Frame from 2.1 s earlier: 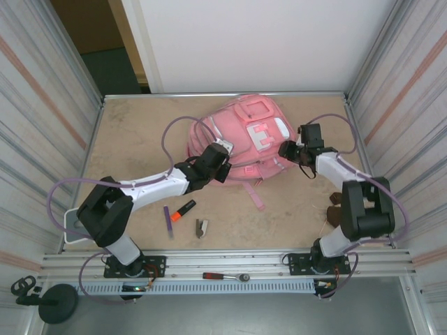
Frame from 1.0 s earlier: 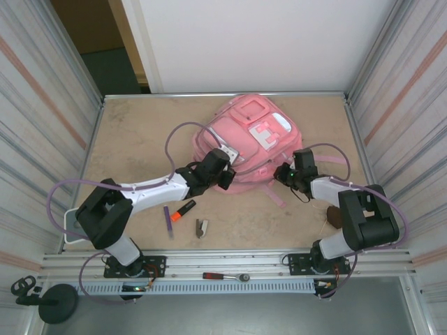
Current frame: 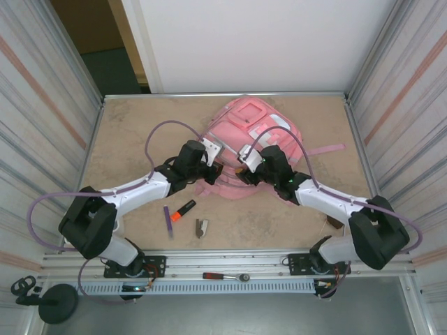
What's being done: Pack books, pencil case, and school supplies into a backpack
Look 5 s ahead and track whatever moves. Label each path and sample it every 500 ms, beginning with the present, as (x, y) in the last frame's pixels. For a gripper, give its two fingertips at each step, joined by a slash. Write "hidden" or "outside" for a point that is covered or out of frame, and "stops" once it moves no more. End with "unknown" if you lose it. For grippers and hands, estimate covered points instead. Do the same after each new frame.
pink backpack: (250, 147) (251, 148) (252, 150) (253, 151) (255, 154) (257, 156) stops
robot's left gripper: (222, 165)/(222, 165) (220, 162)/(220, 162) (207, 155)/(208, 155) (219, 160)/(219, 161) (224, 166)/(224, 166) (215, 157)/(216, 158) (230, 149)/(231, 150) (216, 149)/(216, 149) (209, 151)/(210, 151) (208, 152)/(208, 152) (212, 153)/(213, 154)
robot's right gripper: (237, 168)/(246, 157) (237, 162)/(237, 161) (254, 158)/(254, 158) (254, 163)/(263, 155) (234, 163)/(237, 160) (244, 164)/(244, 163) (253, 164)/(254, 164) (241, 168)/(246, 161) (215, 165)/(221, 155) (218, 161)/(219, 160) (222, 163)/(222, 162)

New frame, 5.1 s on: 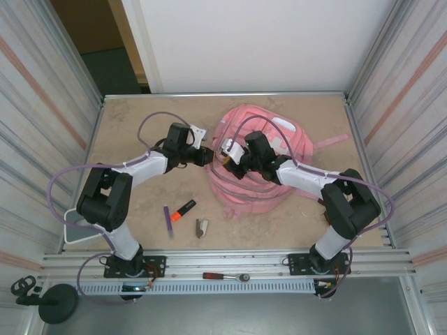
purple pen: (168, 222) (168, 222) (168, 222) (168, 222) hidden hidden (184, 172) hidden hidden hidden (254, 152)
robot's left gripper: (211, 153)/(213, 154) (181, 154)/(194, 156) (178, 185)/(195, 188) (159, 214)/(179, 213) (160, 227)/(170, 225) (162, 225)/(166, 224) (171, 189)/(173, 189) (218, 170)/(220, 172) (226, 153)/(227, 155) (236, 146)/(236, 149) (238, 139)/(238, 151)
robot's right gripper: (222, 162)/(223, 162) (226, 163)/(231, 156) (239, 158)/(240, 157) (240, 150)/(241, 150) (240, 151)/(241, 150) (240, 151)/(241, 150) (241, 148)/(242, 147) (247, 135)/(247, 135) stops

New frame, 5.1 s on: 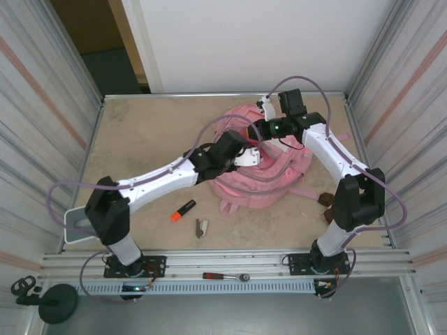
orange and black highlighter: (183, 210) (183, 210) (183, 210) hidden hidden hidden hidden (249, 150) stops
robot's left gripper: (234, 142)/(235, 154) (188, 185)/(201, 193) (176, 206)/(193, 211) (178, 207)/(185, 208) (190, 172)/(195, 175) (237, 154)/(238, 160) (244, 144)/(242, 155) (225, 150)/(230, 166) (188, 179)/(206, 189) (186, 214)/(206, 221) (195, 224)/(210, 230)

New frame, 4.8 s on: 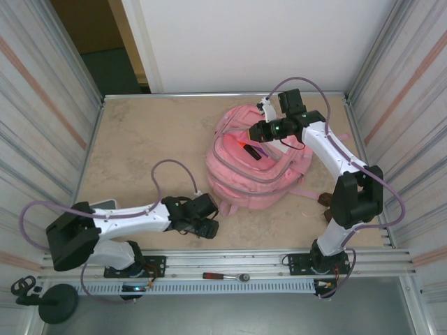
pink backpack: (258, 157) (258, 157) (258, 157) (258, 157) (258, 157) (257, 157) (256, 157) (249, 153) (236, 154) stops
small grey and white stapler: hidden hidden (219, 155) hidden hidden (251, 154) hidden hidden hidden hidden hidden
robot's left gripper: (194, 221)/(213, 228) (198, 218)/(206, 220) (213, 152)/(221, 156) (240, 143)/(241, 152) (238, 138)/(240, 157) (195, 134)/(212, 144) (214, 142)/(228, 145) (218, 165)/(230, 168) (238, 188)/(250, 195) (221, 161)/(227, 180) (226, 158)/(223, 174)
robot's right gripper: (248, 134)/(249, 134) (248, 135)/(249, 135) (246, 136)/(247, 136) (245, 132)/(246, 132) (246, 132)/(247, 132) (241, 158)/(248, 157) (270, 156)/(279, 158) (266, 153)/(272, 155) (251, 129)/(260, 129) (268, 149)/(279, 149) (263, 169)/(269, 170)

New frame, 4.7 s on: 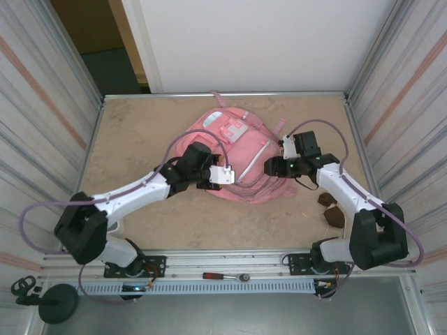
pink backpack: (233, 155) (233, 154) (234, 148) (233, 152) (234, 153) (234, 154) (233, 155) (231, 155) (229, 156) (226, 156) (223, 157)
robot's left gripper: (221, 160)/(221, 179) (228, 161)/(224, 174) (234, 163)/(233, 167) (238, 163)/(238, 164) (238, 163)/(239, 164) (239, 163)/(239, 164) (238, 164)/(238, 165) (233, 165)/(233, 166) (237, 162)/(238, 177) (246, 169)/(246, 172) (230, 170)/(230, 172)
robot's right gripper: (264, 168)/(272, 168) (265, 163)/(269, 164) (264, 144)/(269, 145) (266, 156)/(276, 155) (250, 169)/(260, 167) (250, 173)/(258, 172) (254, 172)/(254, 172) (265, 170)/(265, 170) (260, 176)/(260, 176) (254, 180)/(254, 180) (263, 170)/(263, 170)

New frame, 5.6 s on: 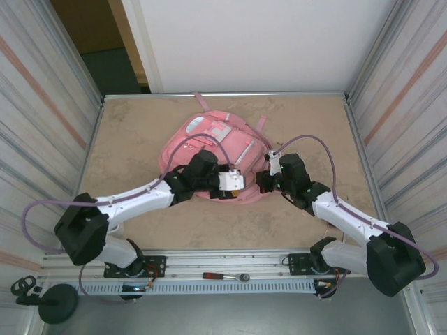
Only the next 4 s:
pink backpack: (218, 157) (218, 157) (217, 157) (212, 158) stops
robot's left gripper: (236, 171)/(238, 188) (241, 176)/(242, 178) (239, 177)/(240, 179) (226, 177)/(227, 179) (223, 178)/(223, 181) (223, 178)/(223, 180) (223, 179)/(223, 182) (222, 179)/(222, 181) (217, 177)/(219, 184)
robot's right gripper: (255, 174)/(255, 174) (256, 177)/(256, 177) (249, 178)/(251, 177) (263, 172)/(263, 172) (248, 179)/(253, 176) (239, 180)/(247, 174) (232, 182)/(238, 177) (238, 177)/(238, 177) (244, 174)/(245, 174)

